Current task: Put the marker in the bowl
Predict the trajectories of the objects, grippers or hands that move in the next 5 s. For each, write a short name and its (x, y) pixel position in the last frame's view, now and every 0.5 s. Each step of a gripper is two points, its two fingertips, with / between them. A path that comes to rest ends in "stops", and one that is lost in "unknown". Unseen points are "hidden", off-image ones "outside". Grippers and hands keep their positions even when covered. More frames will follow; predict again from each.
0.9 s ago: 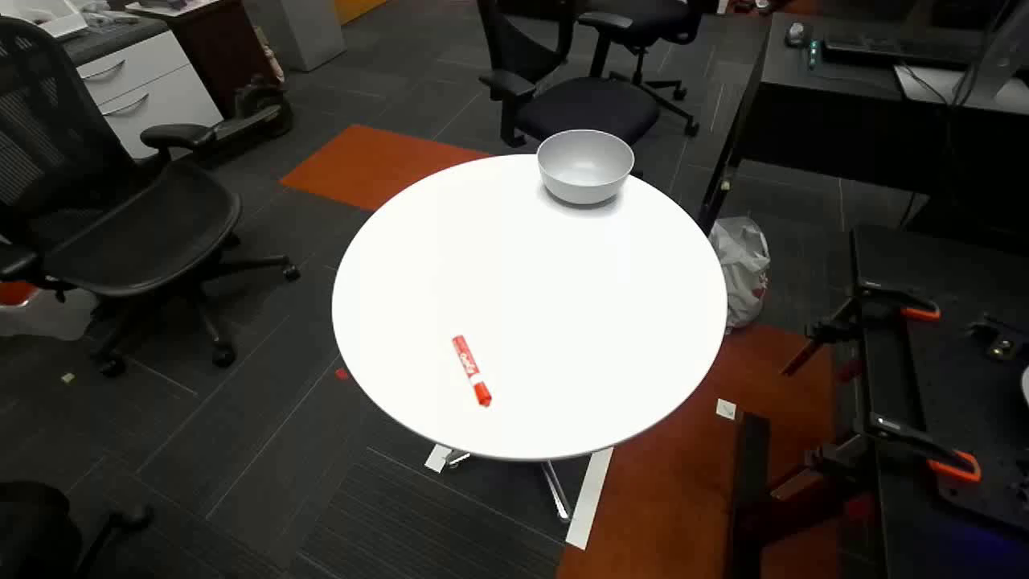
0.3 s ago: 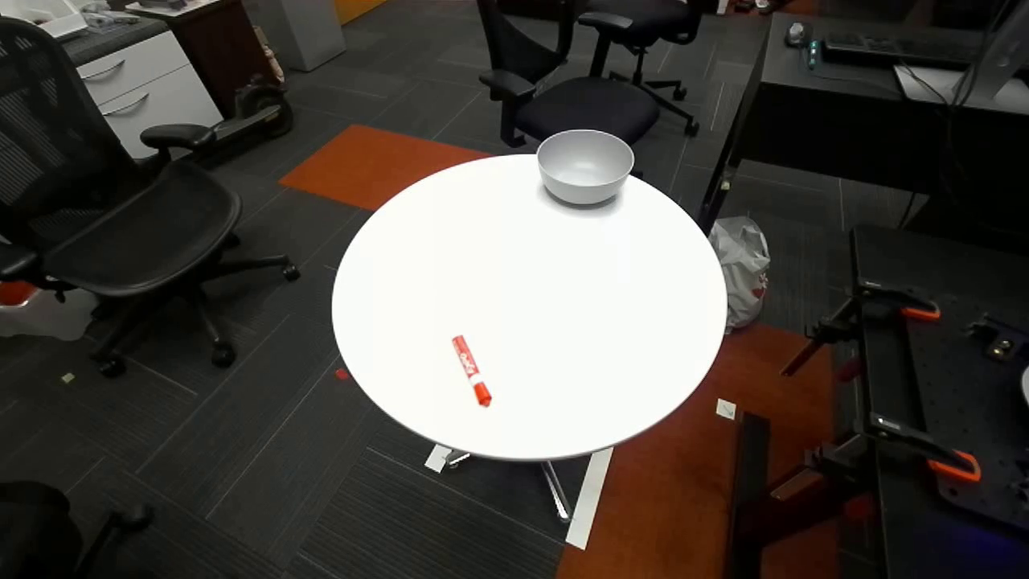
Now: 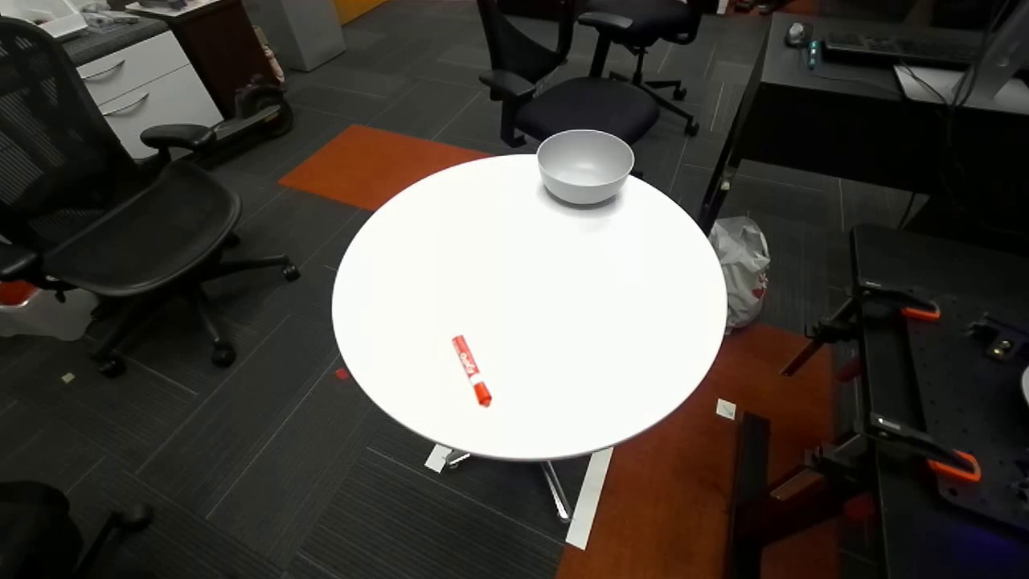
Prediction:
gripper: outside (652, 50)/(624, 92) (570, 127)/(527, 158) (519, 199)/(466, 226) (488, 246)/(430, 270) (464, 265)/(404, 287) (472, 269)/(411, 291) (483, 300)/(419, 323) (493, 318)/(431, 343) (493, 331)/(432, 357) (491, 337)/(436, 361)

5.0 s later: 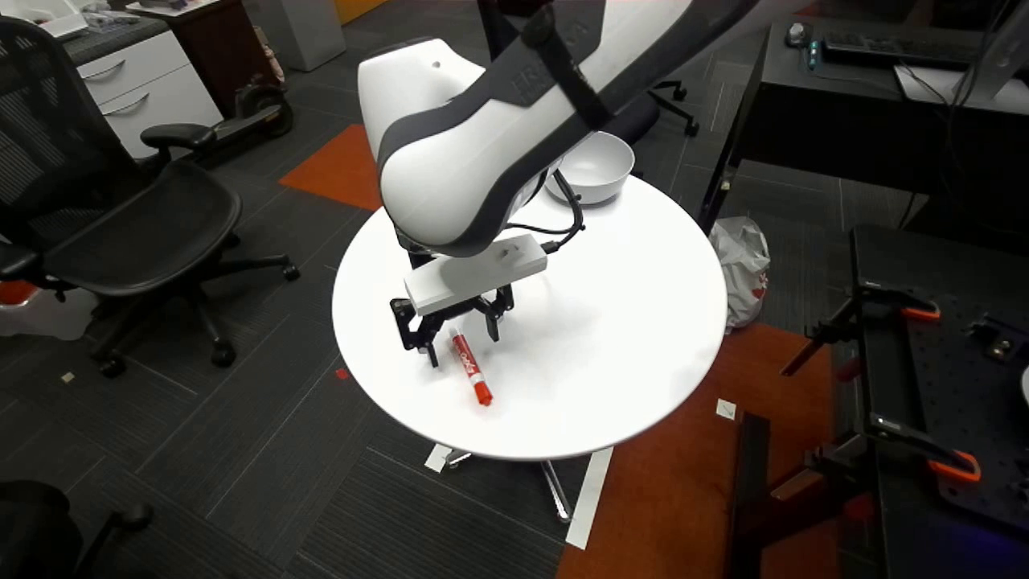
red marker: (471, 367) (471, 366) (473, 351) (500, 268) (528, 185) (553, 128) (574, 120) (593, 114) (587, 141) (586, 172) (580, 172)
gripper: (491, 337)/(436, 361) (476, 350)/(454, 360) (471, 340)/(459, 345) (480, 265)/(467, 271) (518, 175)/(504, 179) (560, 104)/(548, 107) (588, 84)/(576, 87) (587, 101)/(578, 106) (576, 126)/(569, 131) (578, 125)/(556, 142) (583, 116)/(547, 143)

